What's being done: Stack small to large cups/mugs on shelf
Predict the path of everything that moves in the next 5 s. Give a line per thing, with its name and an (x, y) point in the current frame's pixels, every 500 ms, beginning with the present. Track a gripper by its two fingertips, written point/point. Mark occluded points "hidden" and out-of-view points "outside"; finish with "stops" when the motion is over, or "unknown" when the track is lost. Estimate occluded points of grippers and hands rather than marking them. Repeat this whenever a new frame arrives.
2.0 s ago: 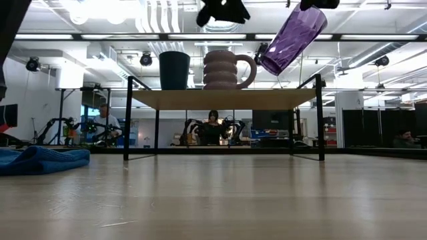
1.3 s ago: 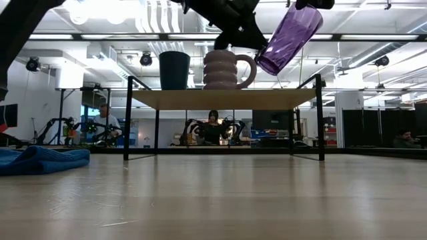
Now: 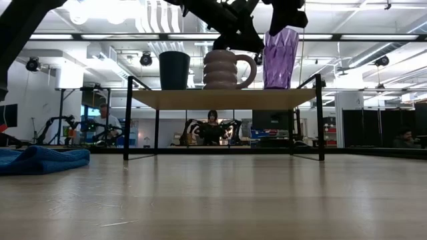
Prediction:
robot's left gripper: (259, 43)/(263, 40) (258, 42)/(262, 39) (257, 43)/(261, 39) (240, 36)/(243, 33) outside outside outside outside outside outside outside
robot's right gripper: (270, 35)/(270, 35) (268, 35)/(269, 36) (264, 32)/(267, 36) (257, 28)/(259, 31) outside outside outside outside outside outside outside

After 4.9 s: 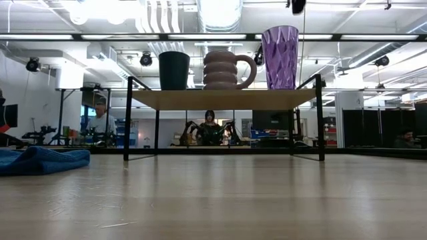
robot's left gripper: outside outside outside (91, 14)/(89, 7) (103, 21)/(101, 14) (112, 51)/(110, 45) (111, 64)/(109, 58) (111, 71)/(110, 64) stops
robot's right gripper: outside outside/(279, 2) (303, 12)/(301, 15) (317, 37)/(316, 40) (317, 41)/(316, 44) (317, 52)/(315, 55) (318, 71)/(317, 74) (318, 71)/(317, 74) (318, 71)/(317, 74) (325, 43)/(324, 46) (339, 16)/(337, 19)

